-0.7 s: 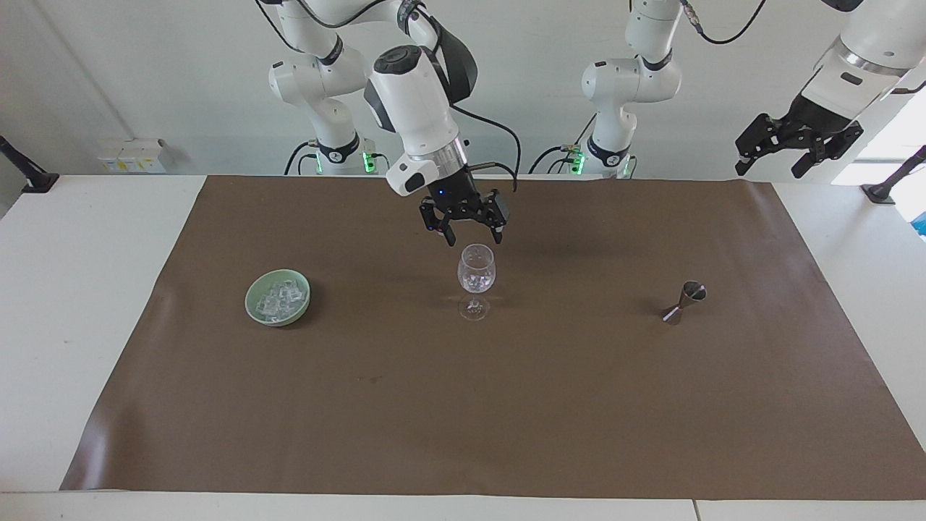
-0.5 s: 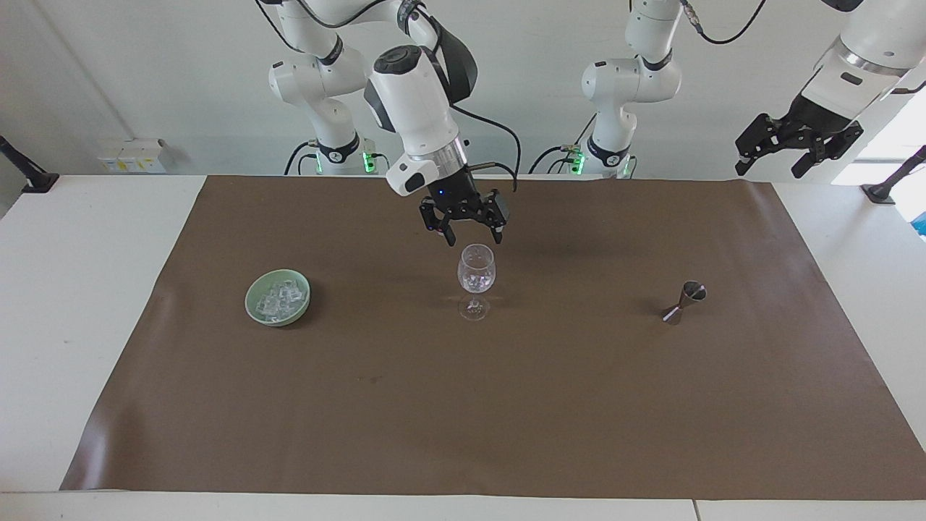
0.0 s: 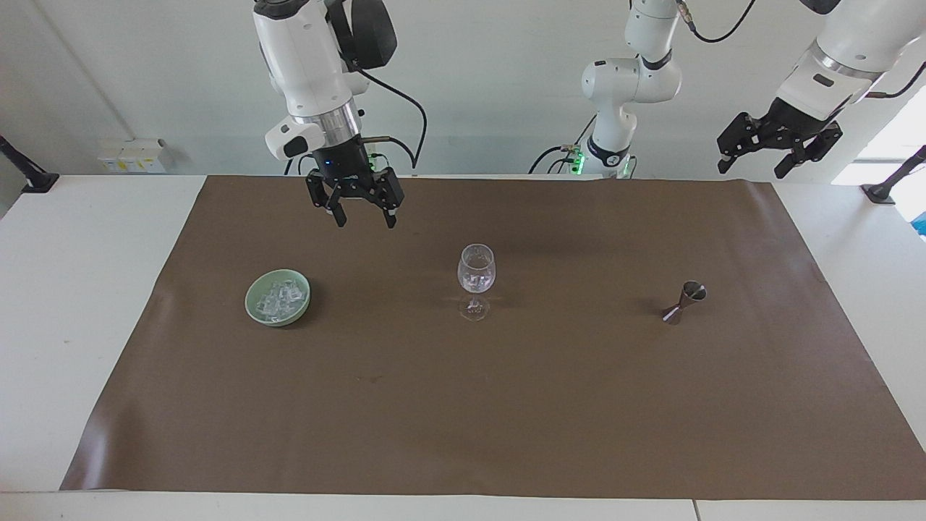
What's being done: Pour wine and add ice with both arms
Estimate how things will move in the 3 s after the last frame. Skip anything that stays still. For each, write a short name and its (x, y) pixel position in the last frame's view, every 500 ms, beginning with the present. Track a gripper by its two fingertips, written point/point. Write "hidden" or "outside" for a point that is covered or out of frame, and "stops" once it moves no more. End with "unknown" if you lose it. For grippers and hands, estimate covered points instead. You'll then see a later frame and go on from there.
robot's right gripper: (345, 224)/(391, 225) (293, 204)/(340, 206) (240, 182)/(287, 185) (217, 178)/(267, 182) stops

